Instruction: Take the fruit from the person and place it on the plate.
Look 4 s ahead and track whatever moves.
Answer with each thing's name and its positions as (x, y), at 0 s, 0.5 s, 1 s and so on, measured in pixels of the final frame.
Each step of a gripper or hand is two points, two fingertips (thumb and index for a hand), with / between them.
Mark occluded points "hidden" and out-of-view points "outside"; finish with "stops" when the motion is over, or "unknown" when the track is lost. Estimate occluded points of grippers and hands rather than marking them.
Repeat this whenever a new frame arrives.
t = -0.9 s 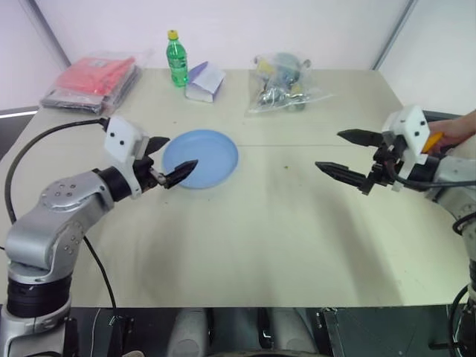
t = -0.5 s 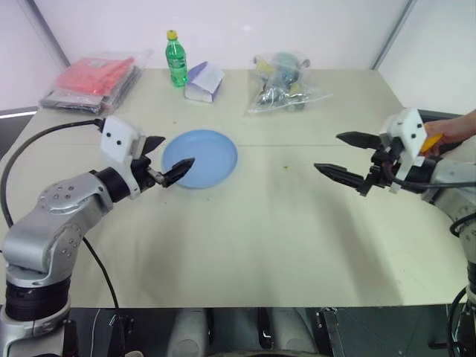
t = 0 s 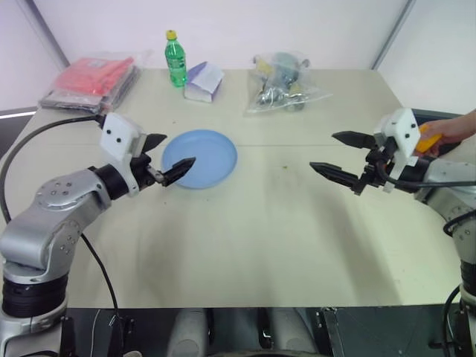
orange-yellow fruit: (423, 138) (398, 124) (295, 71) (292, 71) (290, 71) (292, 73) (286, 76) (245, 123) (215, 161)
left gripper: (167, 136)/(196, 158) (169, 136)/(197, 158) (172, 136)/(200, 158) (173, 132)/(201, 154) (182, 130)/(208, 153) (184, 129)/(211, 152) (180, 132)/(207, 154) (161, 144)/(191, 165) (144, 158)/(175, 176)
right gripper: (332, 135)/(309, 164) (332, 135)/(309, 163) (324, 128)/(305, 154) (286, 94)/(288, 106) (281, 73)/(285, 84) (279, 64)/(283, 77) (276, 68)/(280, 79) (235, 122)/(238, 128) (205, 164)/(209, 167)
person's right hand: (420, 137)/(410, 134) (397, 120)/(385, 119) (303, 62)/(282, 62) (301, 64)/(275, 66) (301, 65)/(273, 65) (304, 64)/(276, 62) (305, 65)/(286, 59) (379, 120)/(353, 105) (429, 161)/(396, 137)

